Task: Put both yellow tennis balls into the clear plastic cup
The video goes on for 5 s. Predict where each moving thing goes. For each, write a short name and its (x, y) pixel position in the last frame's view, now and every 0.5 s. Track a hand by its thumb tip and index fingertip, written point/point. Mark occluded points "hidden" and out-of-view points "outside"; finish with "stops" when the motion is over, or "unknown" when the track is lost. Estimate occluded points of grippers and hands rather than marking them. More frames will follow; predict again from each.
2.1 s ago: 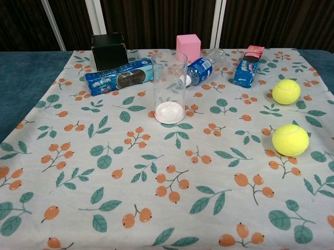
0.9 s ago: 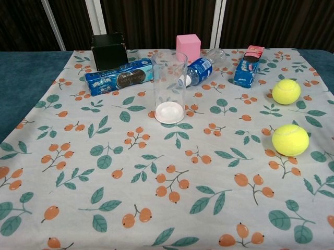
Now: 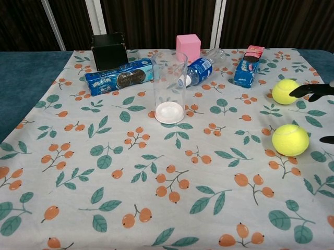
yellow tennis ball: (290, 140) (290, 140) (290, 140) (290, 141) (290, 122) (278, 53) (246, 21) (208, 28) (185, 29) (168, 37) (170, 56)
black and silver robot hand: (320, 140)/(290, 95) (317, 169)/(281, 118) (302, 166)/(273, 123) (292, 157)/(274, 130) (289, 136)/(275, 112) (275, 67)/(268, 39) (243, 34)/(239, 4) (204, 40)/(199, 11) (182, 42)/(176, 13) (165, 49)/(158, 22) (170, 54)/(161, 29)

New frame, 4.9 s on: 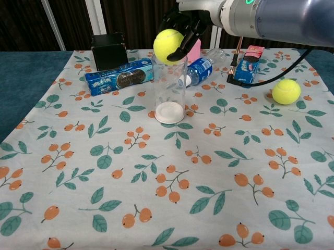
yellow tennis ball: (170, 47) (170, 94) (171, 103) stops
yellow tennis ball: (286, 92) (286, 92) (286, 92) (286, 92) (286, 92) (286, 92) (286, 92) (282, 91) (272, 72) (236, 30) (196, 19)
black and silver robot hand: (168, 58)/(158, 33) (180, 39)/(171, 11) (239, 44)/(230, 10) (288, 72)/(278, 42) (299, 94)/(290, 66) (290, 104)/(281, 76) (283, 107)/(274, 81) (276, 102)/(270, 83) (265, 84)/(260, 63) (229, 44)/(225, 17) (190, 34)/(187, 4)

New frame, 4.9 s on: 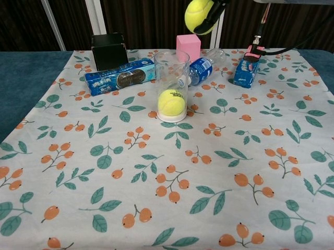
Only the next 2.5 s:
yellow tennis ball: (201, 16) (175, 29) (170, 55) (171, 70) (172, 80) (172, 80)
black and silver robot hand: (195, 31)/(192, 2) (169, 45)/(165, 12) (166, 57)/(156, 31) (200, 36)/(193, 12) (220, 23)/(215, 0) outside

